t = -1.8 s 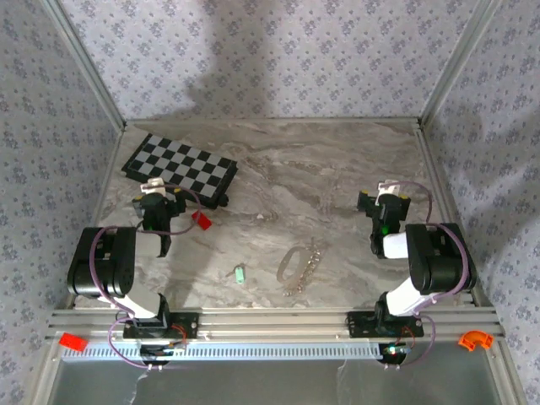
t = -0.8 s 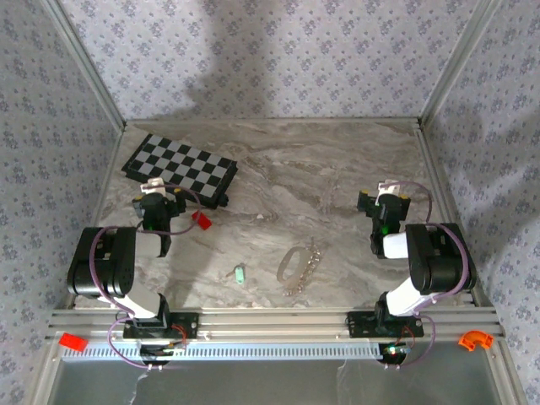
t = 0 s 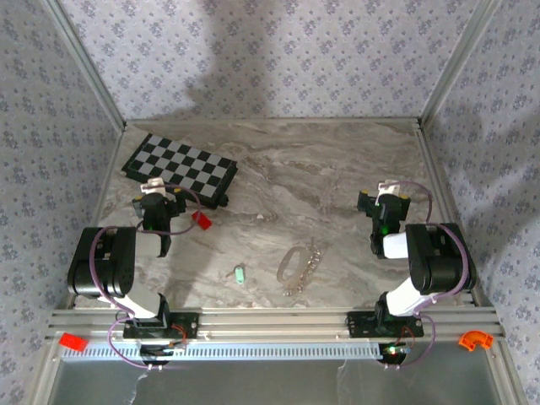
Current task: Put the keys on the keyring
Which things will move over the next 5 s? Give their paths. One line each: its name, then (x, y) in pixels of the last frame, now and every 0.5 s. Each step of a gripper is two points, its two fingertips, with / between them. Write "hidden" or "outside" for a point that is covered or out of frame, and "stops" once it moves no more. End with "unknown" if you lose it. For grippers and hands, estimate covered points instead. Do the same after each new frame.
robot's left gripper: (144, 197)/(173, 191) (144, 197)/(173, 191) (145, 198)/(174, 192) (143, 193)/(174, 187) (175, 197)/(206, 194) (196, 213)/(222, 214) (241, 252)/(261, 258) (264, 273)/(279, 277) (272, 281)/(284, 283) (274, 285)/(285, 287) (279, 288)/(287, 289)
robot's right gripper: (369, 192)/(398, 197) (369, 192)/(398, 197) (368, 192)/(398, 196) (349, 175)/(381, 174) (320, 185)/(352, 180) (286, 249)/(312, 233) (306, 246)/(333, 242) (312, 244)/(338, 242) (314, 244)/(340, 243) (315, 244)/(341, 244) (318, 242)/(344, 243)

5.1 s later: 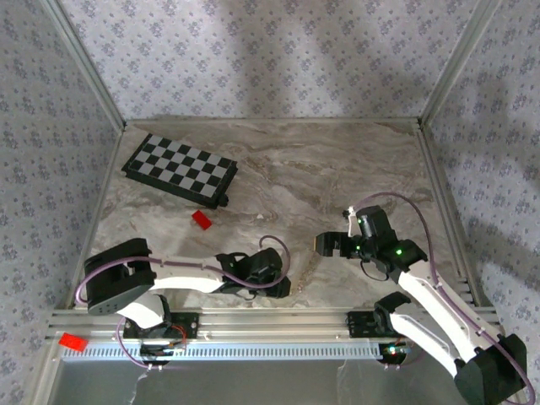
metal keyring plate with small rings: (299, 268) (299, 268) (300, 269) (298, 265) (294, 257) (284, 250) (278, 243) (289, 243) (287, 251) (286, 240) (289, 231)
robot's left gripper: (279, 287)/(288, 288) (282, 289)/(288, 290) (286, 290)/(289, 291) (286, 289)/(287, 290) (281, 276)/(281, 276) (275, 253)/(276, 253) (275, 233)/(275, 233) (285, 226)/(285, 227) (289, 231)/(289, 231) (288, 228)/(289, 229) (292, 222)/(292, 223)
robot's right gripper: (318, 242)/(344, 243) (319, 241)/(345, 242) (320, 242)/(346, 242) (320, 241)/(346, 242) (320, 236)/(344, 234) (319, 238)/(336, 228) (312, 257)/(321, 235) (297, 254)/(309, 227) (283, 261)/(287, 243) (286, 238)/(287, 236) (293, 233)/(295, 232)

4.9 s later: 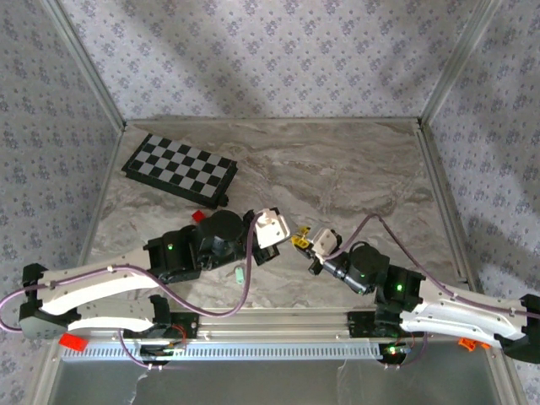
metal keyring plate with small rings: (289, 232) (292, 227) (298, 248) (296, 263) (289, 262) (294, 257) (296, 269) (296, 271) (292, 262) (293, 257) (289, 255)
robot's left gripper: (291, 223)/(292, 224) (297, 218)/(298, 218) (297, 222)/(297, 222) (290, 236)/(290, 237) (293, 248)/(293, 248) (295, 251)/(295, 251) (295, 255)/(295, 255) (294, 256)/(294, 257) (295, 257)/(295, 257) (287, 233)/(290, 250) (280, 238)/(282, 251)
robot's right gripper: (293, 234)/(294, 233) (295, 230)/(296, 229) (295, 251)/(309, 227) (310, 265)/(316, 244) (303, 258)/(308, 241) (299, 258)/(301, 247) (298, 260)/(299, 253) (295, 263)/(297, 256) (295, 261)/(295, 258) (295, 242)/(295, 242) (294, 248)/(294, 247)

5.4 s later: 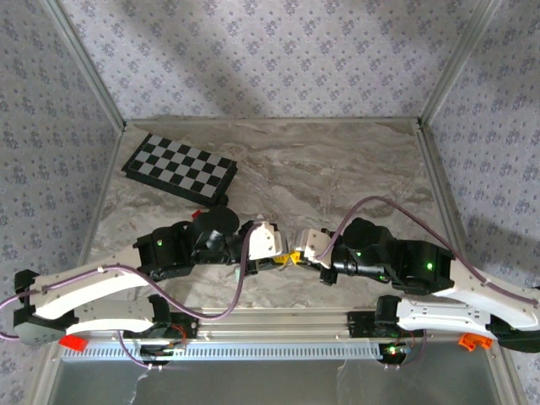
metal keyring plate with small rings: (287, 253) (289, 267) (291, 260) (295, 265) (298, 262) (297, 257) (295, 259) (293, 263) (289, 263) (282, 253) (270, 240)
robot's left gripper: (285, 242)/(287, 254) (289, 251)/(289, 252) (287, 252)/(287, 252) (295, 252)/(295, 252) (296, 252)/(296, 252) (296, 250)/(296, 250) (287, 241)/(288, 252) (287, 249)/(288, 254) (288, 252)/(288, 254) (288, 252)/(288, 252) (270, 223)/(270, 223)
robot's right gripper: (292, 255)/(292, 254) (293, 254)/(293, 253) (295, 264)/(300, 246) (294, 257)/(295, 250) (297, 256)/(298, 250) (298, 252)/(298, 251) (298, 253)/(298, 252) (293, 257)/(293, 256) (293, 257)/(293, 256) (292, 266)/(296, 247) (301, 252)/(317, 226)

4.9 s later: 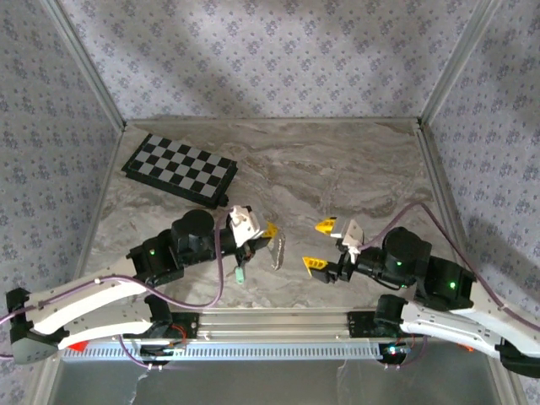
metal keyring plate with small rings: (276, 244) (249, 224) (222, 214) (223, 215) (224, 215) (222, 212) stops
robot's left gripper: (275, 228)/(275, 229) (244, 208)/(244, 208) (215, 203)/(216, 203) (214, 202)/(214, 202) (214, 199)/(214, 199) stops
robot's right gripper: (302, 257)/(314, 229) (290, 252)/(311, 236) (261, 259)/(278, 248) (247, 265)/(256, 250) (250, 268)/(256, 252) (248, 270)/(251, 255) (246, 271)/(247, 259) (244, 270)/(245, 261) (243, 269)/(243, 264) (242, 267)/(242, 266) (249, 261)/(249, 260)

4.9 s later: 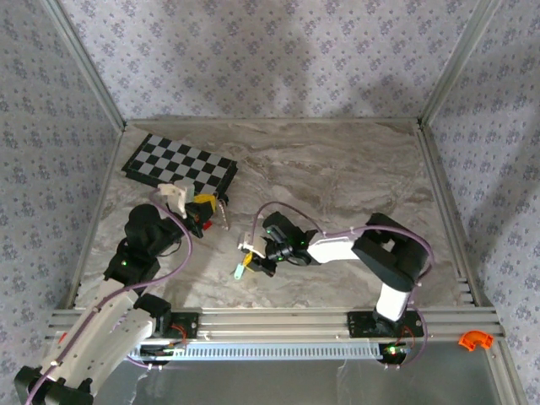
key with green tag: (239, 271) (261, 256) (278, 267) stops
robot's right gripper: (246, 265)/(246, 264) (268, 257)/(268, 257) (286, 271)/(287, 271) (285, 275)/(290, 270) (284, 270)/(295, 262) (284, 276)/(295, 266) (287, 278)/(295, 270) (286, 279)/(291, 274) (286, 277)/(289, 273) (286, 275)/(287, 275) (280, 266)/(281, 266)

